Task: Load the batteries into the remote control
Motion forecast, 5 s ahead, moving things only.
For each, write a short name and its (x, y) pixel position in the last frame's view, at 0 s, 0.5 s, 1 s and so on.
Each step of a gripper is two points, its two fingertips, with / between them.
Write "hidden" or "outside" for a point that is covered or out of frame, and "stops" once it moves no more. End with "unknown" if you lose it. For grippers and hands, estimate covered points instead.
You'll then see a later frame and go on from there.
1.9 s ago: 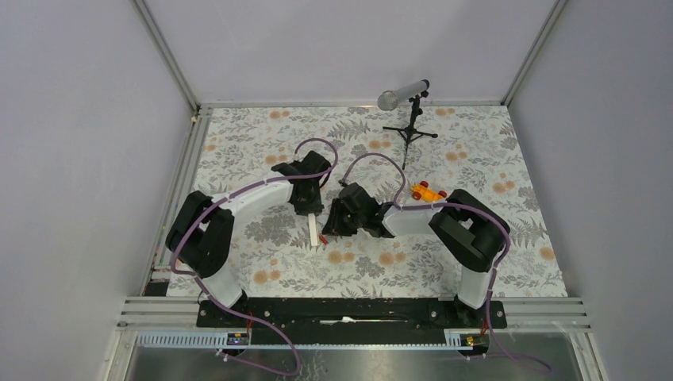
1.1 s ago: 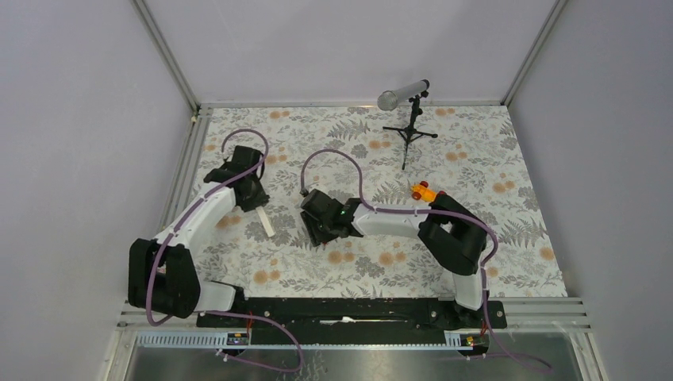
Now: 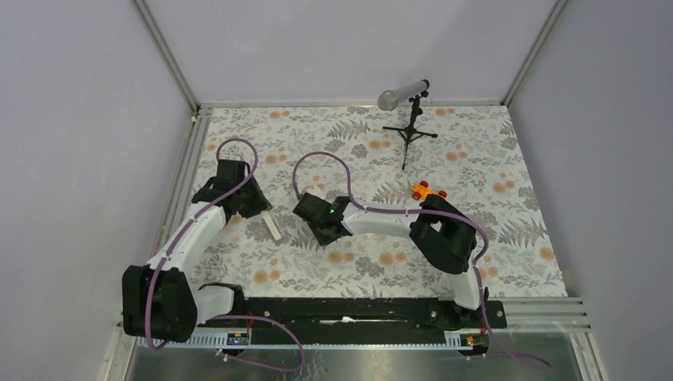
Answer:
white remote control: (269, 223) (312, 209) (298, 211) (267, 211) (241, 213) (238, 214) (244, 216) (265, 223) (285, 227) (299, 230) (292, 229)
red battery: hidden (320, 233) (304, 238) (303, 239) (304, 240) (307, 240) (312, 240) (324, 240) hidden (328, 247) (337, 252)
robot's left gripper: (265, 209)/(270, 206) (308, 191)/(311, 190) (291, 193)/(295, 191) (233, 197)/(238, 193) (224, 201)/(228, 197) (226, 202)/(230, 198) (230, 201)/(234, 198) (259, 209)/(263, 206) (280, 210)/(283, 208) (306, 215)/(310, 213) (283, 213)/(287, 211)
robot's right gripper: (325, 239)/(327, 238) (336, 213)/(336, 213) (334, 223)/(342, 220) (295, 238)/(309, 233) (301, 236)/(309, 234) (308, 238)/(313, 236) (313, 238)/(314, 237) (329, 238)/(330, 237) (330, 236)/(332, 236) (334, 229)/(336, 228) (334, 248)/(343, 244)

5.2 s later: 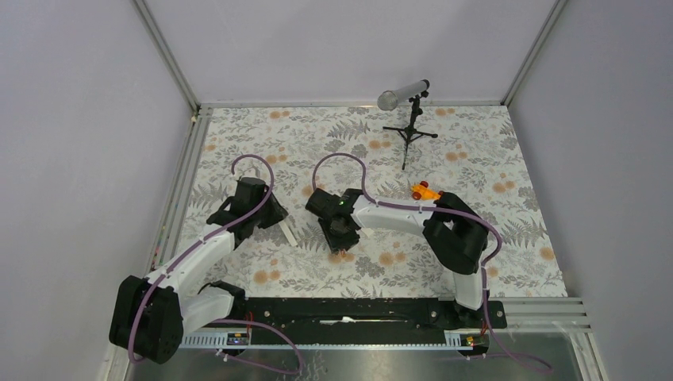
white remote control: (286, 228) (280, 228) (274, 228) (269, 228) (268, 229) (266, 229) (264, 230) (258, 230) (246, 228) (240, 228) (237, 230)
red battery: (343, 252) (342, 250) (342, 249) (342, 248) (342, 249) (343, 250) (341, 253) (326, 254) (311, 252) (315, 257) (326, 265)
robot's left gripper: (281, 215)/(285, 213) (280, 215)/(285, 213) (268, 214)/(272, 212) (262, 213)/(266, 211) (262, 213)/(266, 211) (260, 214)/(265, 212) (255, 216)/(259, 213) (252, 216)/(256, 213) (233, 215)/(238, 211) (226, 218)/(231, 214) (224, 217)/(229, 214)
robot's right gripper: (337, 252)/(345, 248) (341, 253)/(346, 251) (338, 242)/(346, 237) (336, 237)/(346, 227) (346, 243)/(356, 233) (355, 249)/(365, 238) (350, 257)/(365, 243) (332, 252)/(348, 238) (313, 242)/(329, 228) (304, 246)/(319, 231) (317, 245)/(330, 232)

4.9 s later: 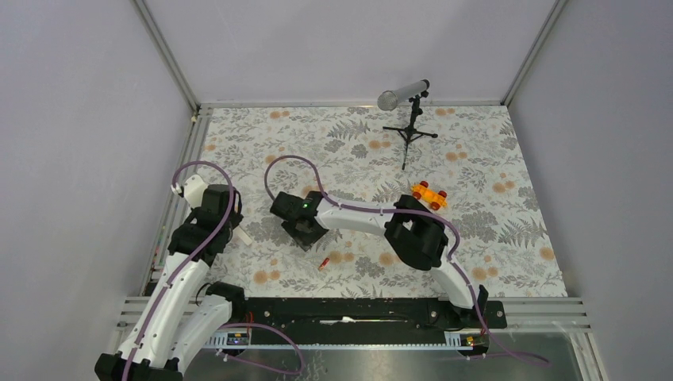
white remote control: (237, 229) (238, 230) (239, 231) (240, 231) (249, 228) (260, 226) (269, 226) (288, 226) (306, 229) (319, 229) (333, 229)
red battery: (324, 263) (333, 273) hidden hidden hidden (357, 252) (363, 247) (359, 248) (356, 247) (352, 244) (348, 242)
robot's left gripper: (224, 217)/(229, 214) (224, 218)/(229, 214) (225, 218)/(230, 214) (226, 217)/(231, 213) (230, 212)/(235, 209) (252, 214)/(256, 211) (257, 212)/(262, 209) (281, 211)/(285, 209) (308, 215)/(312, 214) (328, 220)/(331, 219) (336, 217)/(339, 216)
robot's right gripper: (311, 244)/(324, 231) (333, 270)/(339, 251) (340, 277)/(341, 257) (335, 273)/(334, 264) (334, 266)/(334, 264) (356, 248)/(359, 247) (358, 247)/(365, 245) (360, 248)/(361, 248) (364, 246)/(365, 245) (360, 242)/(361, 242) (347, 241)/(348, 241)

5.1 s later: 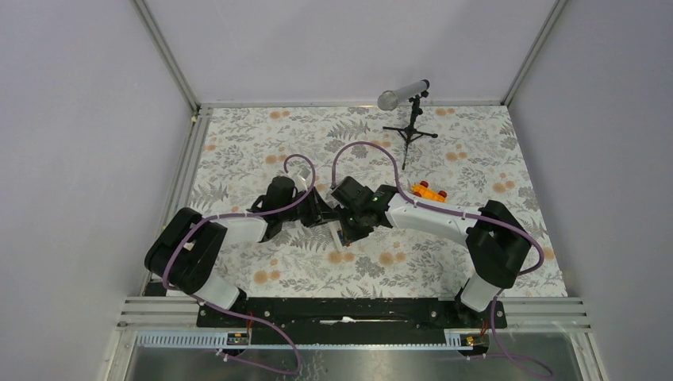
white remote control: (335, 229) (336, 229) (336, 229) (336, 229) (336, 229) (336, 229) (336, 228) (337, 225) (338, 215) (335, 192) (333, 169)
red battery: (347, 241) (347, 241) (348, 240) (349, 240) (349, 241) (349, 241) (348, 239) (348, 234) (347, 222) (346, 201) (345, 178)
robot's left gripper: (337, 218)/(340, 216) (338, 218)/(341, 216) (339, 218)/(341, 216) (339, 217)/(341, 216) (338, 217)/(341, 215) (339, 218)/(341, 216) (338, 216)/(341, 214) (338, 211)/(341, 209) (337, 203)/(338, 201) (334, 183)/(335, 180) (333, 161)/(332, 157)
robot's right gripper: (346, 241)/(347, 241) (347, 241)/(348, 241) (346, 240)/(348, 240) (348, 242)/(352, 240) (347, 241)/(350, 240) (346, 242)/(350, 240) (344, 239)/(348, 238) (342, 232)/(349, 230) (338, 202)/(354, 201) (354, 181)/(376, 187) (355, 176)/(368, 188)

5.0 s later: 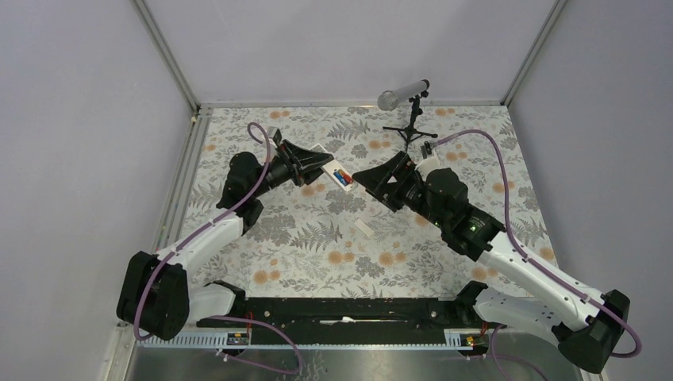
white remote control: (333, 167) (333, 167) (333, 166) (334, 166) (335, 170) (304, 178) (287, 196) (283, 205) (286, 204) (297, 211) (317, 216)
red battery: (345, 176) (345, 174) (345, 172) (346, 172) (348, 178) (318, 188) (299, 204) (294, 212) (296, 210) (307, 218) (326, 223)
robot's left gripper: (333, 160)/(332, 156) (331, 159)/(331, 154) (334, 159)/(333, 154) (334, 158)/(333, 154) (336, 161)/(336, 157) (303, 168)/(305, 165) (275, 190)/(279, 188) (277, 194)/(280, 191) (278, 195)/(281, 192) (284, 199)/(287, 196) (317, 211)/(320, 209)
robot's right gripper: (354, 174)/(367, 186) (352, 168)/(360, 178) (351, 171)/(355, 176) (351, 170)/(355, 174) (348, 173)/(355, 180) (350, 184)/(372, 181) (359, 234)/(380, 223) (362, 233)/(373, 225) (366, 235)/(371, 231) (366, 231)/(371, 227) (358, 227)/(363, 224)

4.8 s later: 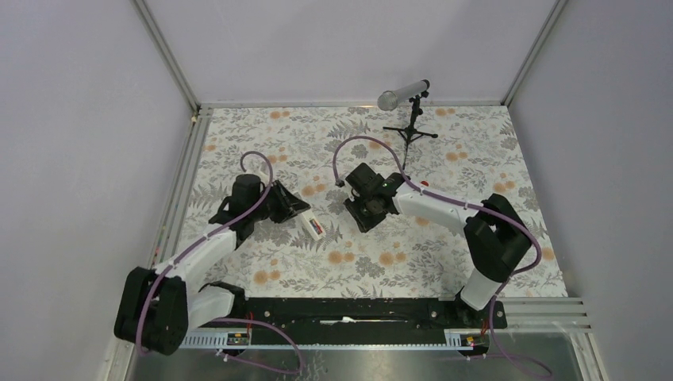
white remote control: (308, 219) (328, 212) (337, 213) (340, 213) stops
red battery: (318, 226) (337, 220) (344, 221) hidden hidden hidden hidden hidden hidden hidden hidden
robot's left gripper: (305, 208)/(308, 206) (327, 201)/(330, 200) (336, 205)/(339, 203) (338, 203)/(340, 200) stops
robot's right gripper: (362, 230)/(367, 225) (352, 229)/(358, 225) (348, 230)/(354, 227) (349, 233)/(355, 230) (349, 233)/(356, 229) (348, 233)/(355, 229) (349, 233)/(355, 229) (350, 233)/(357, 229) (348, 229)/(357, 225) (342, 222)/(358, 214) (336, 223)/(358, 212)

